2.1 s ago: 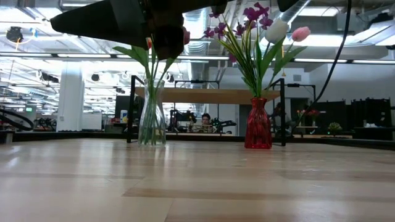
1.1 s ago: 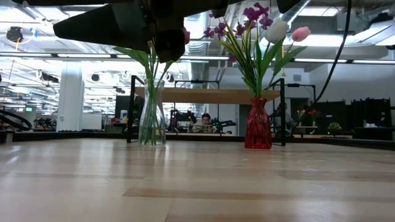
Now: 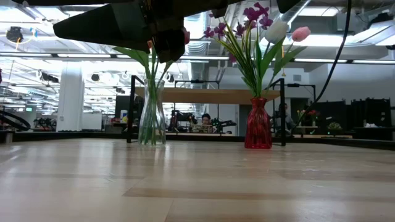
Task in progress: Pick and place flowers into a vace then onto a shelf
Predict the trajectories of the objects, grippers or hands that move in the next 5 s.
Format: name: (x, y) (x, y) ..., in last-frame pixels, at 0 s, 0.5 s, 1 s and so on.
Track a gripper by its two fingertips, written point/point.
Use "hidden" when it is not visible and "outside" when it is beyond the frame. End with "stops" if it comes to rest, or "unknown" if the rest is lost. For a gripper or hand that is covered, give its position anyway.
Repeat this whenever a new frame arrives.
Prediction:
robot's right gripper: (35, 3)/(65, 32) (35, 3)/(65, 32) outside outside outside (302, 47)/(312, 47) (339, 73)/(340, 77) (316, 89)/(316, 92) (284, 101)/(287, 103) (270, 106)/(279, 107) (265, 105)/(273, 105)

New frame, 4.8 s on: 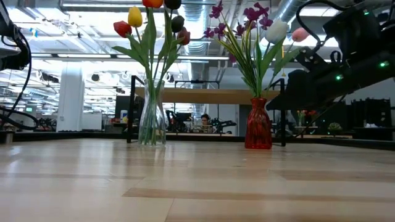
red glass vase with flowers: (258, 123) (258, 123) (258, 123) (258, 123) (258, 123) (258, 123) (258, 123) (258, 123) (258, 123) (258, 112) (260, 110)
robot's right gripper: (268, 107)/(277, 107) (258, 102)/(266, 102) (255, 103)/(263, 105) (252, 100)/(259, 101) (253, 100)/(259, 101) (253, 100)/(259, 101) (254, 100)/(258, 101) (254, 100)/(258, 101) (254, 100)/(258, 101) (254, 88)/(258, 90) (254, 73)/(257, 75)

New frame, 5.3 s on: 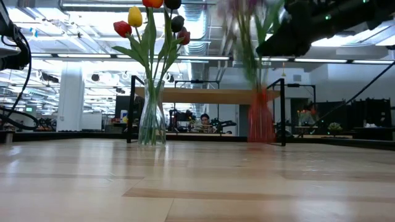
robot's right gripper: (256, 51)/(258, 54) (262, 49)/(262, 50) (260, 52)/(260, 55) (269, 58)/(268, 63) (273, 57)/(272, 63) (288, 55)/(285, 61) (298, 70)/(296, 79) (316, 99)/(315, 98) (307, 74)/(306, 83) (293, 87)/(299, 97) (277, 87)/(283, 90)

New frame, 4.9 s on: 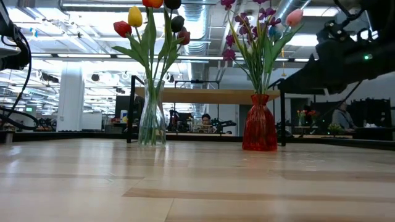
red glass vase with flowers: (260, 123) (260, 123) (260, 123) (260, 123) (260, 123) (260, 123) (258, 123) (257, 123) (257, 123) (258, 122) (262, 113)
robot's right gripper: (280, 87)/(286, 90) (276, 93)/(282, 95) (272, 98)/(277, 100) (269, 101)/(274, 104) (264, 100)/(268, 102) (261, 102)/(265, 105) (245, 119)/(249, 117) (239, 114)/(245, 113) (239, 110)/(246, 109) stops

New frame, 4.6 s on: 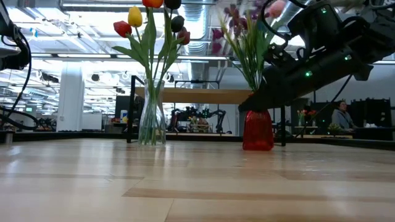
red glass vase with flowers: (258, 122) (263, 111) (269, 97) (267, 74) (254, 53) (256, 57) (246, 69) (245, 74) stops
robot's right gripper: (241, 109)/(244, 109) (243, 107)/(246, 107) (251, 82)/(253, 83) (252, 61)/(254, 64) (242, 40)/(244, 42) (245, 43)/(247, 46) (236, 56)/(238, 59) (233, 65)/(236, 68) (233, 66)/(237, 69) (237, 61)/(242, 66) (242, 61)/(246, 66)

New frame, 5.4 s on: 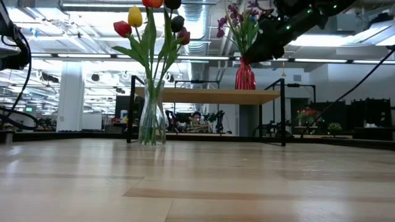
robot's left gripper: outside outside outside outside (89, 18)/(86, 7) (94, 47)/(86, 35) outside (97, 37)/(89, 28) (122, 77)/(121, 73) (135, 76)/(134, 73) (107, 67)/(101, 62)
robot's right gripper: (244, 57)/(248, 61) (262, 43)/(264, 50) (296, 10)/(289, 26) (306, 16)/(296, 33) (299, 31)/(292, 48) (308, 13)/(295, 34) (311, 14)/(299, 35) (304, 29)/(297, 43) (302, 33)/(297, 46) (298, 40)/(294, 52) (262, 65)/(265, 67)

